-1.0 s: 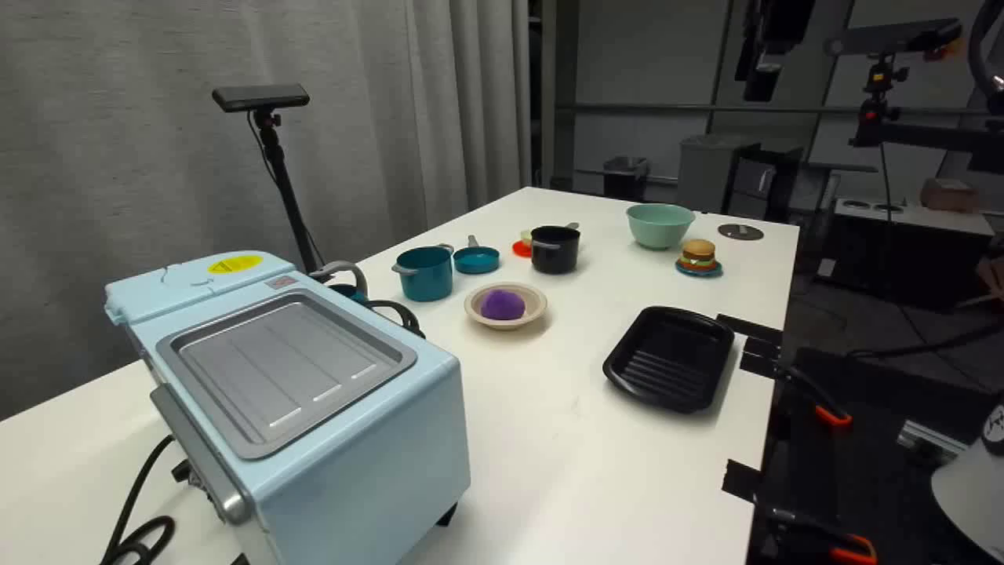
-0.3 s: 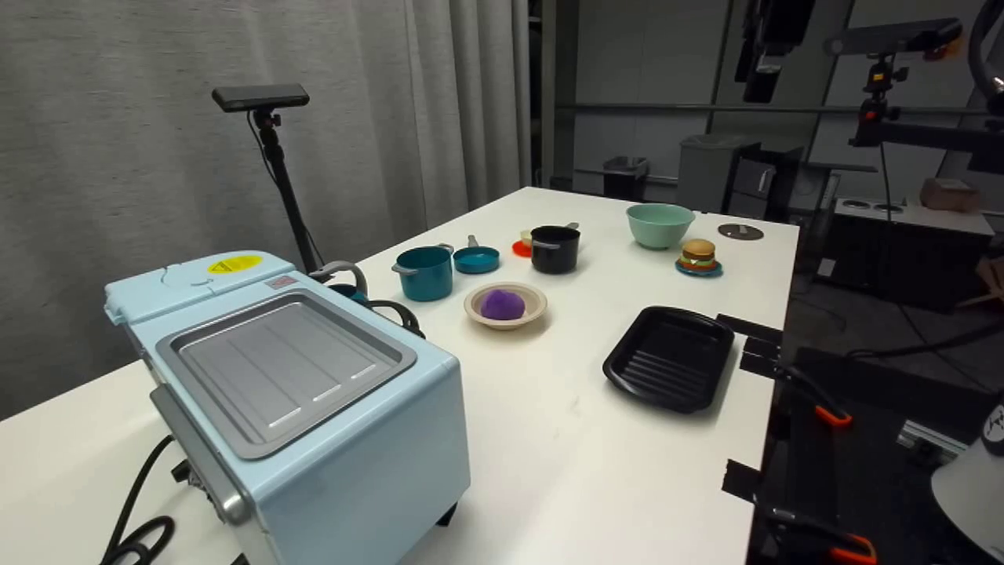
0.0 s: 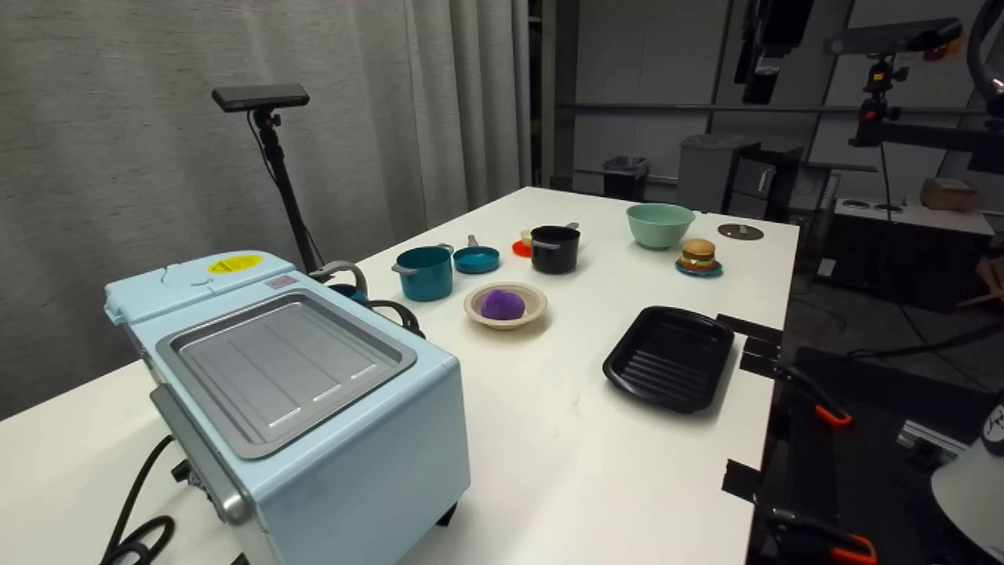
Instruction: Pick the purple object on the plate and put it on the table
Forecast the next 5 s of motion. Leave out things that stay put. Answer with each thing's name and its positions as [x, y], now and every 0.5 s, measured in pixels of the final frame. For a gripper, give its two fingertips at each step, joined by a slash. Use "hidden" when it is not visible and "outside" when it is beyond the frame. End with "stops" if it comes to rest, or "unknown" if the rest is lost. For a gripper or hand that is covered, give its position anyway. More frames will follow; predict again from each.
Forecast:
purple plush toy: [502, 306] [502, 306] [502, 306] [502, 306] [502, 306] [502, 306] [502, 306] [502, 306] [497, 298] [511, 269] [531, 234]
gripper: [744, 80]/[752, 101] [698, 111]/[694, 133] [631, 171]/[616, 191] [601, 189]/[583, 209] [585, 209]/[565, 231] [546, 245]/[525, 268] [518, 275]/[496, 299] [509, 293]/[488, 314] [500, 295]/[490, 304] [504, 245]/[497, 250] [530, 219]/[523, 223]

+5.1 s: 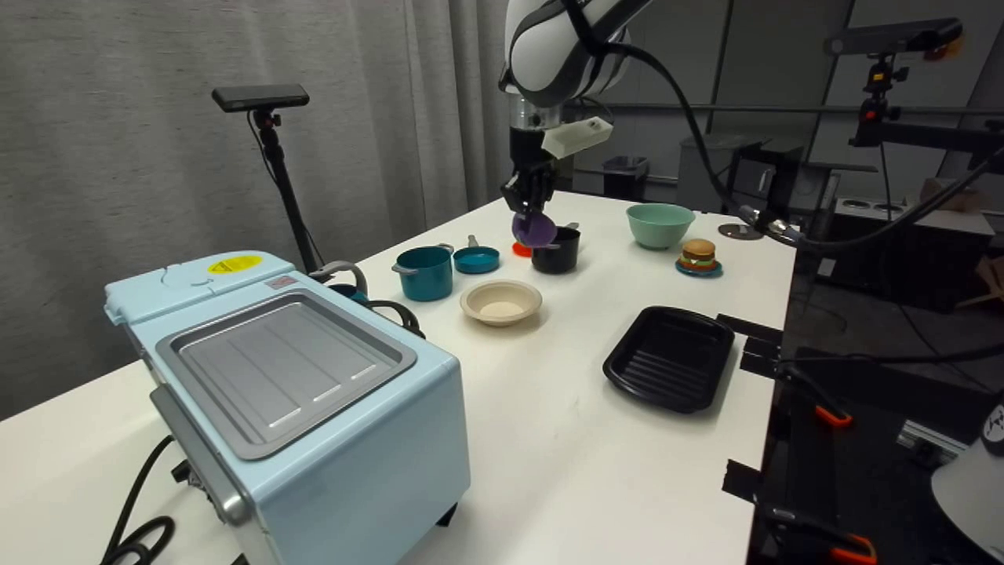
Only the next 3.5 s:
purple plush toy: [533, 229] [573, 276] [601, 317] [601, 316] [591, 320] stops
gripper: [534, 224]/[527, 228] [575, 273]/[568, 278] [600, 311]/[594, 317] [602, 311]/[593, 322] [597, 264]/[573, 287] [600, 231]/[574, 252] stops

